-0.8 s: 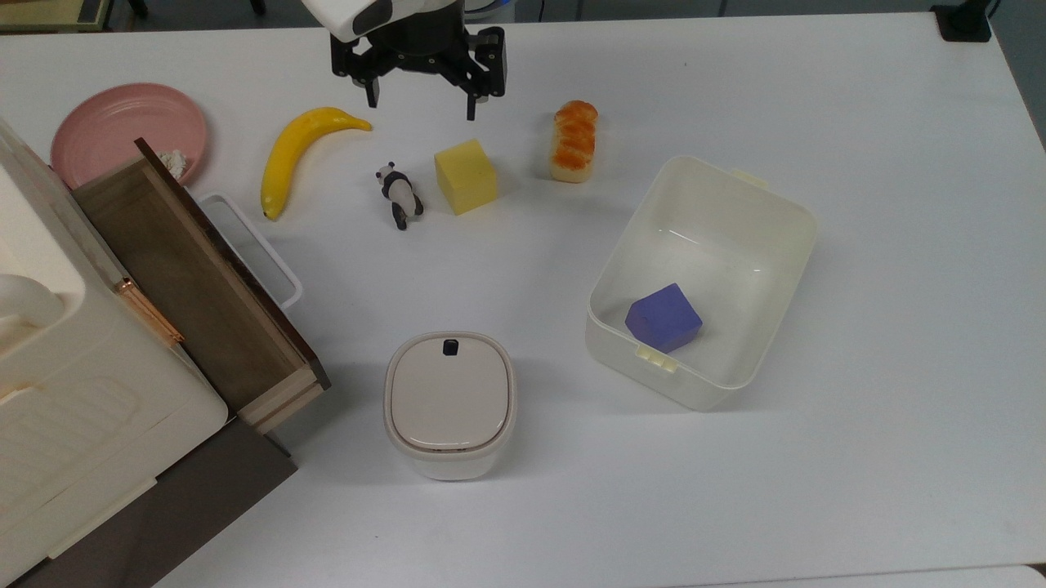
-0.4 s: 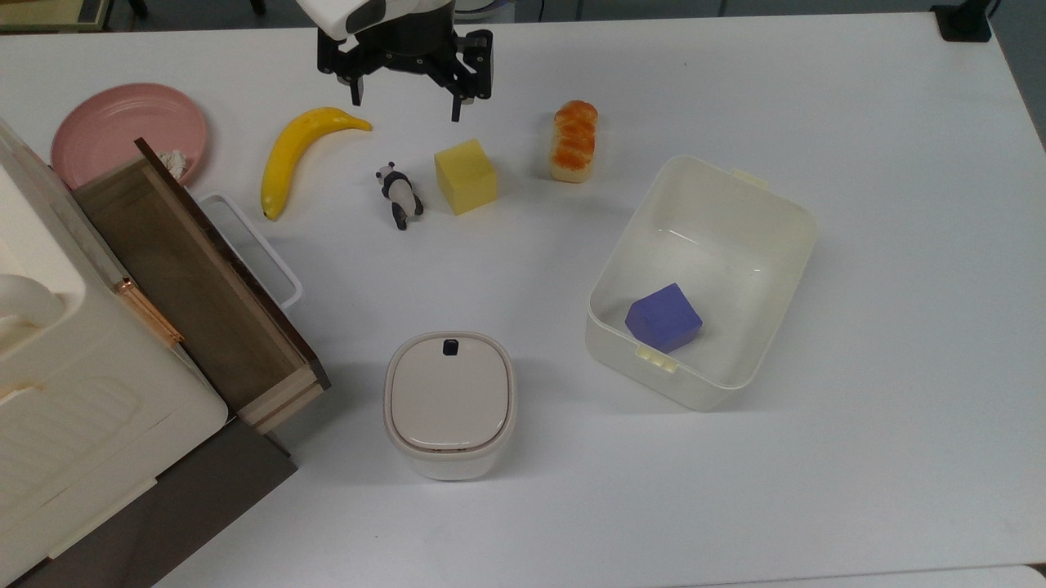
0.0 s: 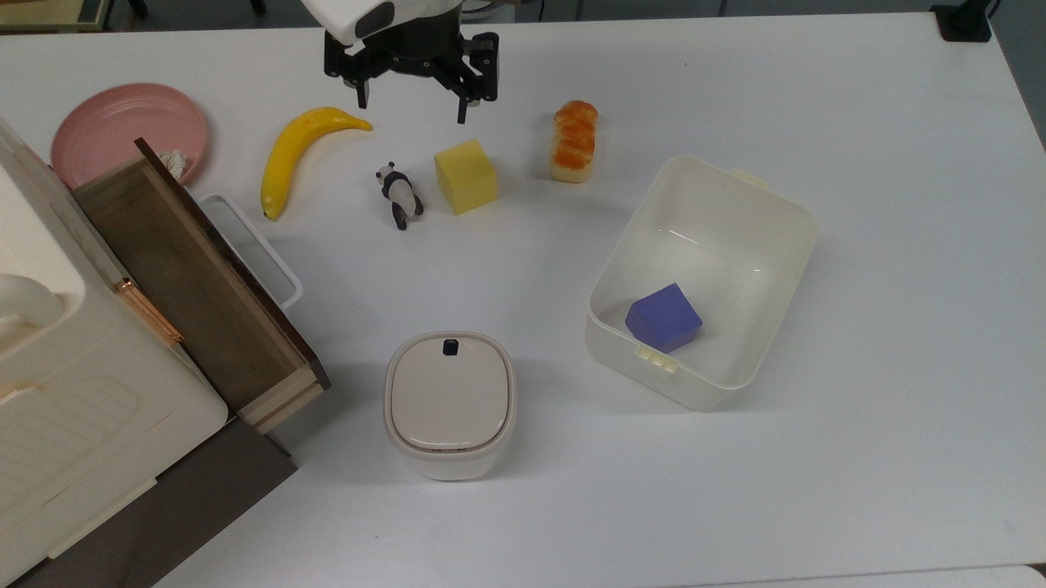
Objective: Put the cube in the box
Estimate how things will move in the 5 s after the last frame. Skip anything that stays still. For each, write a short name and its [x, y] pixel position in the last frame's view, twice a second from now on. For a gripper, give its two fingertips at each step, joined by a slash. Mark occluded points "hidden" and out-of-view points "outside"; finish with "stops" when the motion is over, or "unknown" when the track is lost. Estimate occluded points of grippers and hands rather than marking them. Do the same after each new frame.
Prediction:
yellow cube: [466, 176] [466, 176] [466, 176] [466, 176] [466, 176] [466, 176] [466, 176] [471, 179] [510, 157] [625, 203] [691, 249]
gripper: [368, 100]/[457, 114] [381, 114]/[468, 127] [445, 154]/[530, 158] [517, 194]/[600, 196] [551, 201]/[631, 206] [476, 191]/[550, 167] [459, 169]/[521, 142] [454, 172]/[503, 147] [476, 157]/[521, 140] [592, 203]/[644, 196] [666, 235]/[744, 236]

